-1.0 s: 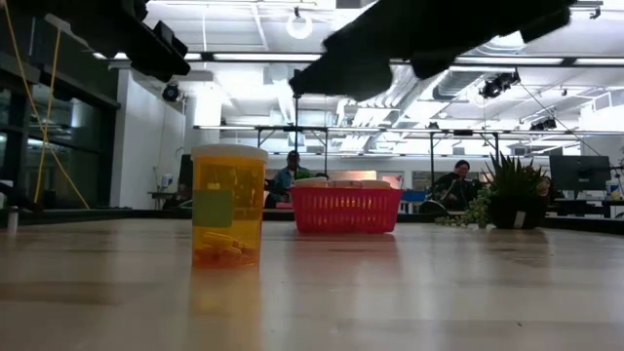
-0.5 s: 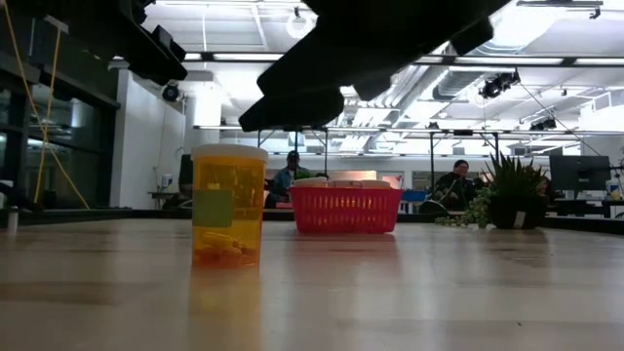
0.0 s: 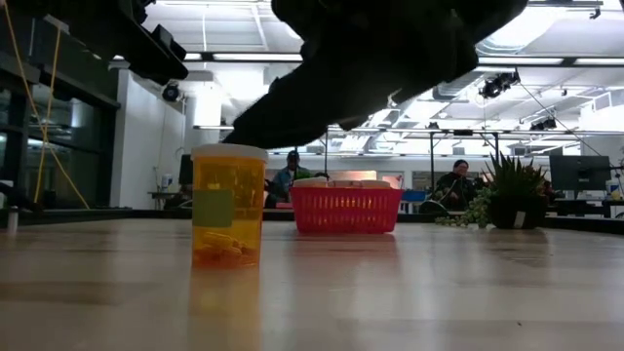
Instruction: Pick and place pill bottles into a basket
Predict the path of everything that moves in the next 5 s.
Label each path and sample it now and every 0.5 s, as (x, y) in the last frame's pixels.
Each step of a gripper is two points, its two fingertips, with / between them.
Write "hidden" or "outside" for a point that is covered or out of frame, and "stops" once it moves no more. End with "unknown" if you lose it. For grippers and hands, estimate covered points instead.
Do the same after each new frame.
amber pill bottle with white cap: (227, 206) (227, 206) (227, 206) (227, 206) (227, 204) (249, 142) (290, 148) (331, 154) (354, 165) (361, 173) (361, 176)
robot's left gripper: (187, 74)/(165, 59) (187, 75)/(165, 59) (186, 76)/(164, 60) (186, 76)/(164, 60) (186, 76)/(164, 60) (186, 76)/(164, 60) (187, 75)/(165, 59) (192, 76)/(172, 62) (195, 78)/(177, 65) stops
robot's right gripper: (236, 124)/(221, 144) (216, 177)/(201, 188) (196, 174)/(189, 184) (200, 183)/(193, 190) (199, 184)/(194, 189) (218, 127)/(214, 141) (295, 82)/(295, 86) (331, 139)/(330, 138) (347, 169)/(342, 168) (355, 173)/(349, 173) (354, 173)/(347, 172)

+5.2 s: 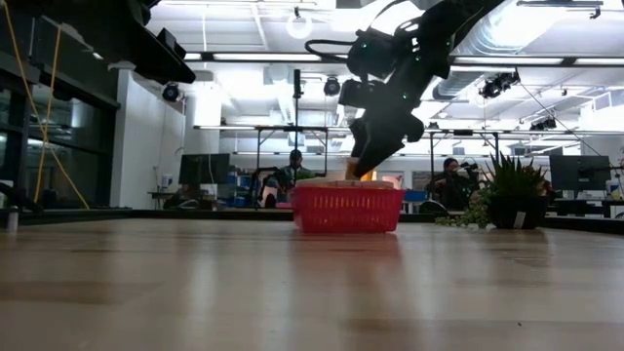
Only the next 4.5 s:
robot's left gripper: (194, 78)/(177, 65) (194, 78)/(177, 65) (194, 78)/(176, 66) (202, 69)/(189, 60) (177, 49)/(164, 40) (166, 57)/(163, 56) (150, 67)/(148, 65) (145, 70)/(143, 69) (150, 68)/(149, 67) (152, 70)/(149, 68)
robot's right gripper: (355, 175)/(348, 173) (352, 170)/(345, 168) (324, 122)/(320, 127) (324, 59)/(320, 67) (425, 65)/(421, 69) (483, 69)/(483, 69) (489, 88)/(489, 88) (484, 92)/(484, 92) (478, 98)/(478, 98) (478, 100)/(478, 100)

